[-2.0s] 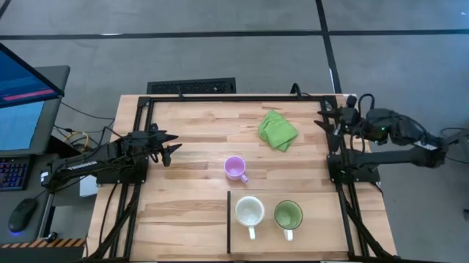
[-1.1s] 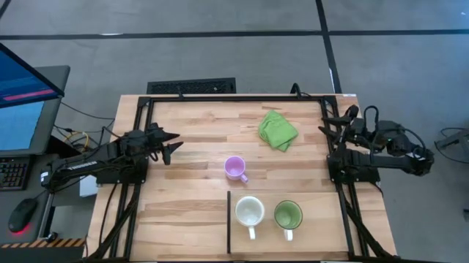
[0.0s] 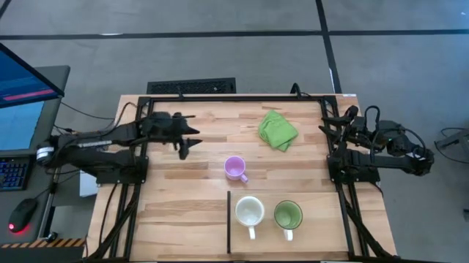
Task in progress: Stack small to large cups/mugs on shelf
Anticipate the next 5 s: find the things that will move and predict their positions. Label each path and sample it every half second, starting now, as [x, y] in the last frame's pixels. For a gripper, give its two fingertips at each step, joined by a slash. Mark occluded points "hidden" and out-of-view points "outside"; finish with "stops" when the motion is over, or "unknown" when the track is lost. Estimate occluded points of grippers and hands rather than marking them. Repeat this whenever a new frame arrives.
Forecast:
purple mug: [235, 168] [235, 168] [235, 168] [235, 168] [235, 168] [235, 168] [237, 168] [240, 167] [241, 167] [249, 166] [256, 166]
robot's left gripper: [199, 132]/[202, 139] [208, 149]/[209, 156] [214, 159]/[215, 167] [218, 161]/[219, 169] [218, 168]/[218, 176] [221, 167]/[221, 175] [227, 164]/[227, 172] [229, 162]/[230, 169] [230, 161]/[232, 169] [237, 161]/[238, 169] [242, 160]/[242, 168]

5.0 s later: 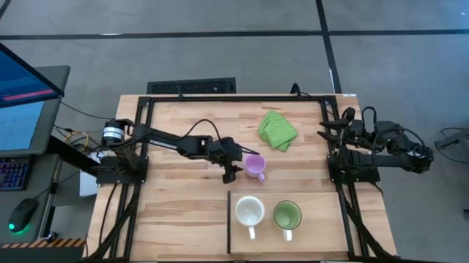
robot's left gripper: [242, 160]/[242, 168] [238, 159]/[239, 167] [228, 152]/[229, 160] [217, 148]/[219, 156] [192, 138]/[196, 146] [186, 141]/[189, 149] stops
robot's right gripper: [318, 132]/[320, 123] [318, 132]/[320, 123] [318, 132]/[320, 123] [318, 132]/[320, 123] [318, 132]/[320, 123] [318, 132]/[320, 123] [318, 131]/[319, 124] [304, 134]/[306, 127] [291, 131]/[293, 123] [281, 134]/[283, 127] [277, 138]/[280, 126]

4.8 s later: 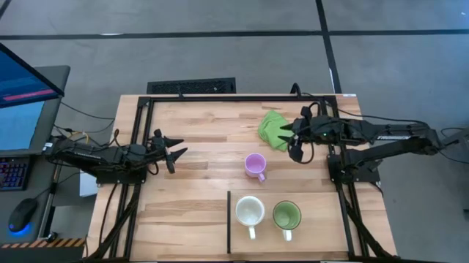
robot's right gripper: [278, 136]/[280, 128] [277, 139]/[279, 125] [266, 145]/[268, 131] [257, 148]/[257, 135] [250, 150]/[251, 136] [250, 153]/[250, 141] [253, 158]/[251, 146] [253, 159]/[252, 147] [254, 164]/[252, 152] [253, 162]/[251, 150] [252, 161]/[251, 153]

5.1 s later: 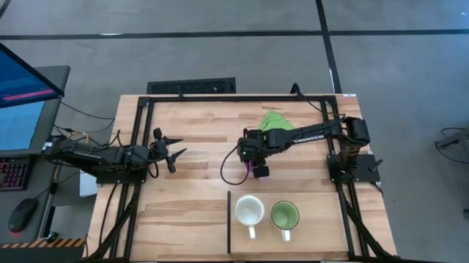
purple mug: [256, 166] [256, 166] [257, 162] [270, 150] [285, 150] [299, 166] [314, 186] [317, 205] [317, 216] [316, 220] [316, 220]
robot's right gripper: [252, 160]/[251, 153] [251, 157]/[251, 157] [255, 153]/[255, 153] [271, 139]/[271, 139] [290, 139]/[290, 139] [308, 155]/[308, 155] [319, 175]/[319, 175] [323, 195]/[323, 195] [321, 206]/[321, 206] stops

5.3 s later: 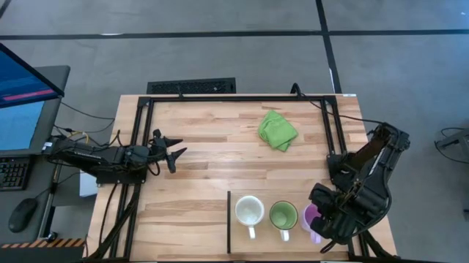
robot's right gripper: [319, 207]/[319, 206] [318, 208]/[319, 205] [317, 210]/[321, 203] [317, 213]/[322, 201] [319, 215]/[325, 203] [319, 211]/[324, 200] [321, 200]/[325, 189] [312, 152]/[316, 138] [335, 94]/[345, 83] [352, 85]/[365, 79] [344, 95]/[356, 89]

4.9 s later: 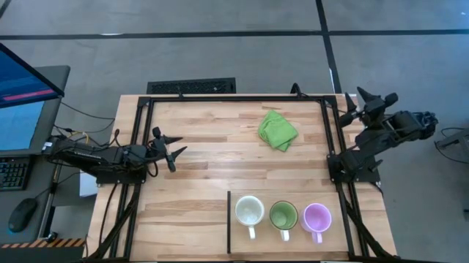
robot's left gripper: [183, 138]/[187, 146] [184, 138]/[187, 146] [184, 139]/[188, 147] [184, 139]/[188, 147] [184, 140]/[188, 148] [186, 143]/[189, 151] [187, 145]/[189, 153] [187, 146]/[189, 155] [188, 146]/[189, 155] [187, 144]/[189, 153] [185, 139]/[188, 147]
robot's right gripper: [346, 93]/[357, 88] [340, 99]/[350, 93] [341, 97]/[352, 91] [371, 88]/[385, 89] [404, 100]/[418, 105] [384, 102]/[397, 104] [419, 128]/[433, 131] [394, 113]/[409, 116] [355, 97]/[365, 94] [330, 96]/[339, 92] [320, 101]/[329, 97]

